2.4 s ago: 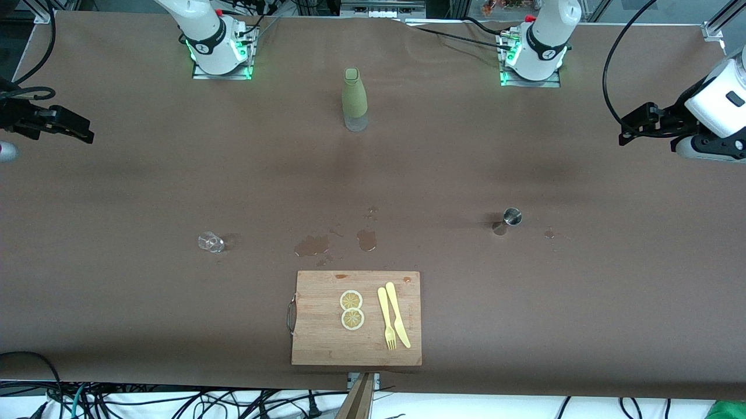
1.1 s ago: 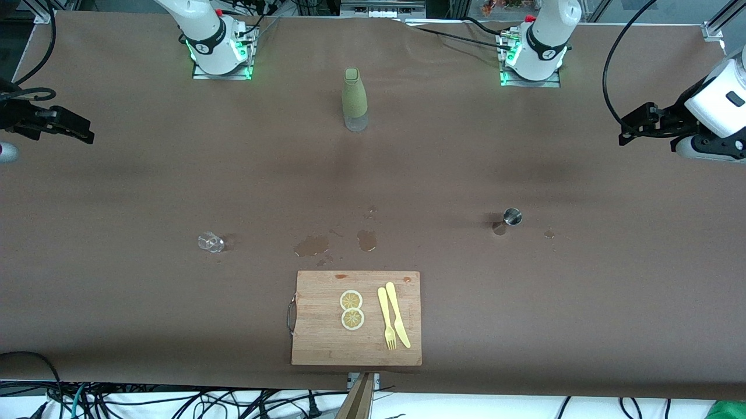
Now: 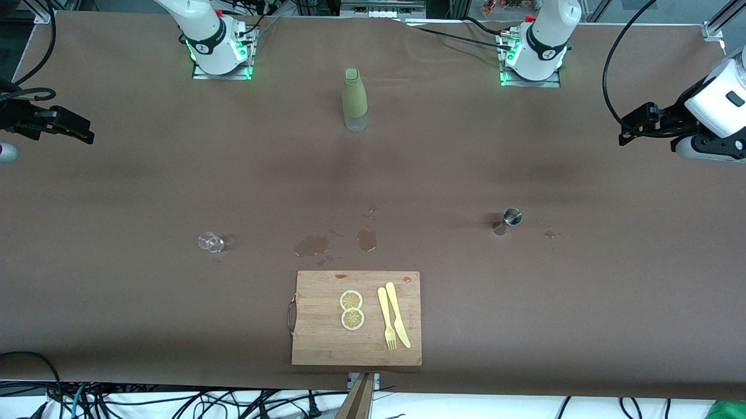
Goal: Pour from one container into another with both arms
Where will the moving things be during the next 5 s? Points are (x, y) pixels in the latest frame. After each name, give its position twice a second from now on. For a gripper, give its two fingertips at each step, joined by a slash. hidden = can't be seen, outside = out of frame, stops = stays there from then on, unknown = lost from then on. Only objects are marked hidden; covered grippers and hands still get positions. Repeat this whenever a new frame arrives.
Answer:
robot's left gripper: (622, 141)/(670, 146) (622, 141)/(670, 146) (623, 141)/(671, 146) (622, 146)/(669, 151) (605, 177)/(648, 180) (602, 193)/(640, 199) (604, 199)/(634, 215) (595, 203)/(612, 229) (565, 201)/(570, 230) (544, 197)/(547, 227) (520, 203)/(524, 233)
robot's right gripper: (39, 136)/(89, 139) (39, 136)/(89, 139) (39, 136)/(89, 139) (46, 143)/(95, 147) (77, 171)/(122, 173) (94, 196)/(135, 190) (108, 235)/(136, 213) (148, 253)/(162, 225) (184, 266)/(193, 236) (196, 264)/(202, 233) (207, 257)/(209, 227)

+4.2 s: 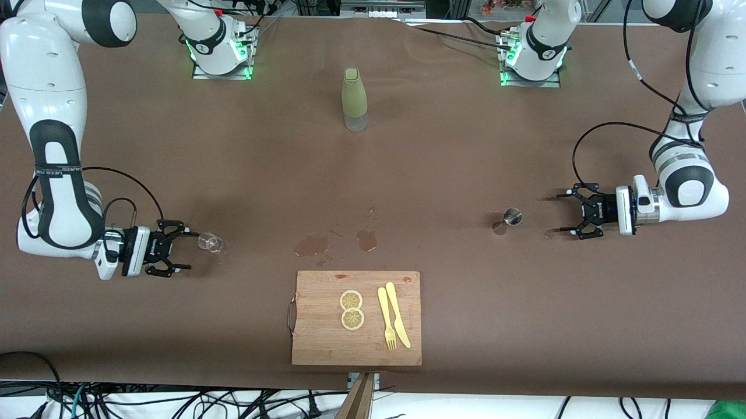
small clear glass: (211, 242) (211, 242) (211, 242) (211, 242) (211, 242) (211, 242) (211, 242) (211, 242) (211, 244) (222, 254) (233, 264)
metal jigger: (507, 221) (507, 221) (507, 221) (507, 221) (507, 221) (507, 221) (507, 221) (507, 221) (507, 221) (483, 219) (458, 217)
robot's left gripper: (557, 198)/(560, 229) (537, 198)/(540, 228) (513, 207)/(517, 237) (506, 209)/(508, 239) (500, 216)/(501, 236) (498, 216)/(499, 235) (498, 216)/(500, 233) (499, 219)/(500, 230) (499, 221)/(500, 227) (507, 221)/(507, 228) (471, 218)/(470, 225)
robot's right gripper: (190, 266)/(197, 236) (200, 261)/(204, 230) (209, 256)/(212, 226) (212, 256)/(215, 226) (218, 256)/(221, 225) (222, 256)/(225, 225) (225, 255)/(228, 227) (229, 252)/(231, 234) (231, 250)/(232, 239) (237, 257)/(238, 246) (248, 272)/(250, 260)

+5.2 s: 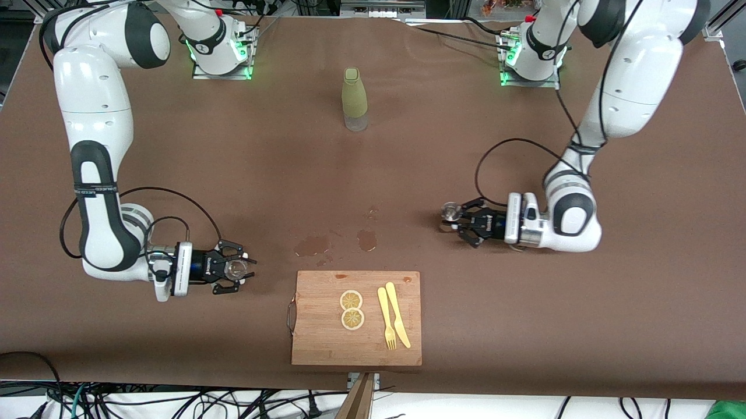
small clear glass: (238, 269) (255, 263) (273, 256) (277, 250) (280, 244) (288, 240) (293, 239) (297, 238) stops
metal jigger: (448, 216) (407, 220) (365, 224) (343, 232) (329, 238) (317, 240) stops
robot's left gripper: (443, 216)/(442, 223) (375, 206)/(374, 213) (355, 217)/(355, 224) (342, 228)/(342, 235) (332, 235)/(333, 242) (318, 233)/(320, 240) stops
robot's right gripper: (258, 274)/(259, 262) (287, 272)/(288, 260) (302, 260)/(301, 248) (292, 248)/(291, 236) (295, 245)/(293, 233) (303, 240)/(302, 228) stops

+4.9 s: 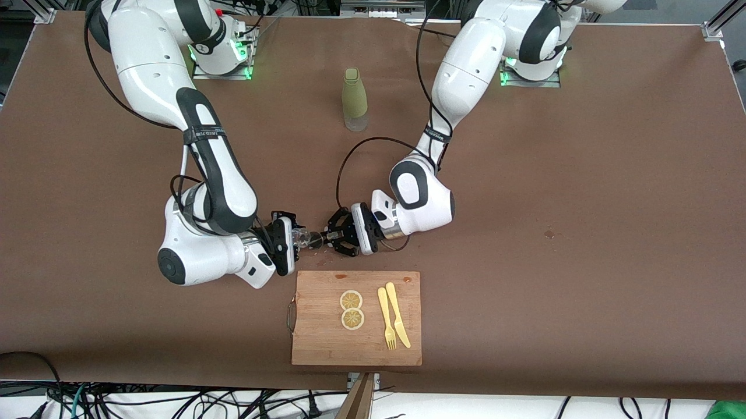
small clear glass: (301, 237) (302, 237) (304, 237) (306, 237) (305, 237) (294, 239) (274, 244) (237, 245) (207, 241) (200, 235) (200, 233)
metal jigger: (315, 241) (315, 241) (315, 241) (315, 241) (315, 241) (316, 243) (326, 245) (379, 235) (444, 221) (492, 215) (516, 214)
robot's left gripper: (318, 236)/(320, 243) (318, 236)/(320, 243) (318, 236)/(320, 243) (318, 236)/(320, 243) (318, 237)/(320, 244) (319, 238)/(321, 245) (326, 238)/(327, 245) (363, 234)/(362, 241) (440, 211)/(437, 218) (494, 217)/(492, 223) (513, 211)/(511, 217)
robot's right gripper: (304, 239)/(303, 227) (306, 237)/(306, 225) (303, 237)/(303, 225) (305, 234)/(305, 223) (305, 235)/(304, 223) (306, 238)/(304, 226) (288, 246)/(285, 234) (250, 253)/(248, 241) (226, 245)/(226, 234) (216, 241)/(217, 230) (218, 243)/(220, 227)

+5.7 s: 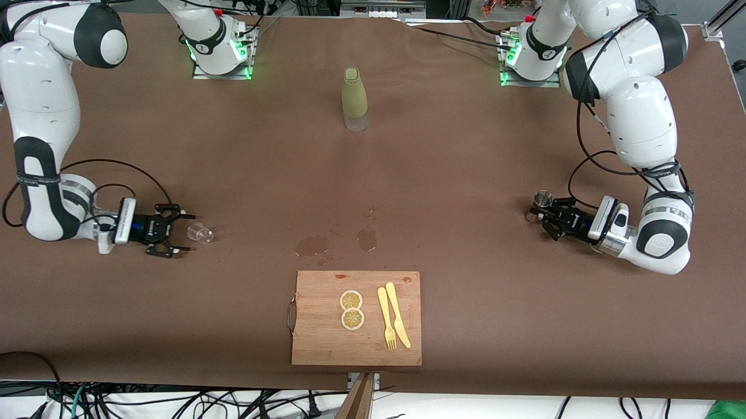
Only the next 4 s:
metal jigger: (537, 206) (536, 217) (533, 227) (535, 233) stops
robot's left gripper: (533, 204)/(530, 209) (530, 218)/(528, 224) (525, 229)/(524, 235) (528, 231)/(527, 241) (538, 227)/(537, 254) (611, 235)/(611, 265) (665, 224)/(665, 260) (700, 197)/(718, 239) (684, 166)/(725, 199)
robot's right gripper: (189, 248)/(194, 218) (143, 257)/(149, 225) (112, 272)/(121, 238) (121, 266)/(136, 240) (104, 233)/(139, 218) (78, 178)/(122, 173) (52, 146)/(100, 144) (24, 128)/(77, 127) (41, 127)/(93, 126)

